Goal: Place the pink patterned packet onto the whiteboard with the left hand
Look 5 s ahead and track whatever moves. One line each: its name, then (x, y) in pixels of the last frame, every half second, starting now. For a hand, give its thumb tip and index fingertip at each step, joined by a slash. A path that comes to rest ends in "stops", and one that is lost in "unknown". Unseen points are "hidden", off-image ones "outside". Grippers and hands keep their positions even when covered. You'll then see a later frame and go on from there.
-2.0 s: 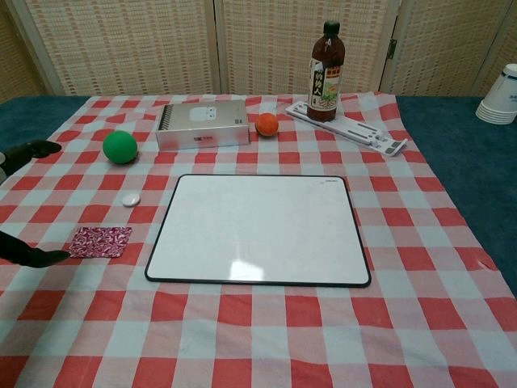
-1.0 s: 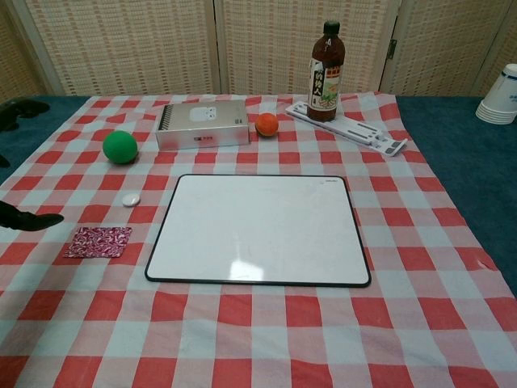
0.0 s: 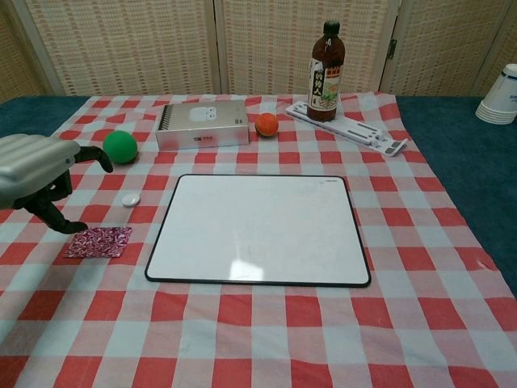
pink patterned packet: (99, 242) (99, 242) (99, 242) (99, 242) (99, 242) (99, 242) (98, 239) (135, 212) (202, 201) (230, 202) (245, 203)
left robot hand: (87, 226)/(110, 171) (78, 246)/(99, 204) (84, 254)/(101, 215) (81, 260)/(97, 223) (81, 261)/(95, 224) (79, 262)/(93, 227) (77, 256)/(90, 224) (113, 229)/(125, 198) (182, 217)/(190, 188) (212, 217)/(218, 189) (224, 213)/(227, 185)

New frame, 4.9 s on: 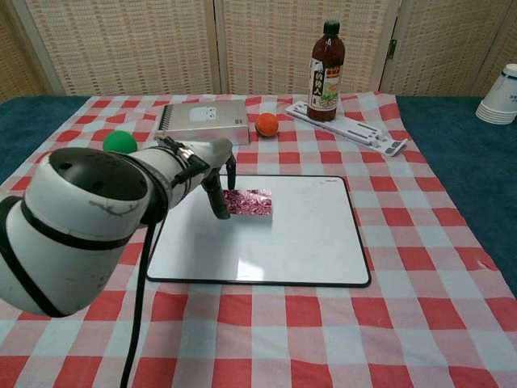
small white round magnet: hidden hidden (131, 200) (131, 200) (131, 200) (131, 200) (131, 200) (131, 200) (156, 193) (208, 190) (240, 198)
left robot hand: (228, 217)/(231, 190) (209, 197)/(211, 166) (174, 190)/(177, 160) (139, 201)/(141, 178) (133, 207)/(135, 187) (133, 209)/(135, 190) (133, 208)/(135, 190) (132, 208)/(134, 192) (157, 201)/(159, 185) (208, 200)/(210, 183) (239, 208)/(242, 191)

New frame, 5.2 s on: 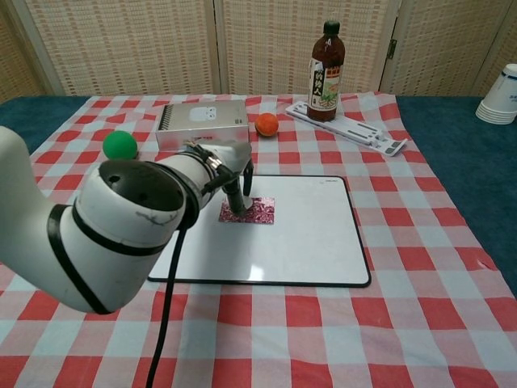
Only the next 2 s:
left robot hand: (243, 213)/(246, 196) (247, 213)/(249, 195) (248, 214)/(250, 196) (251, 212)/(252, 193) (233, 175)/(236, 153)

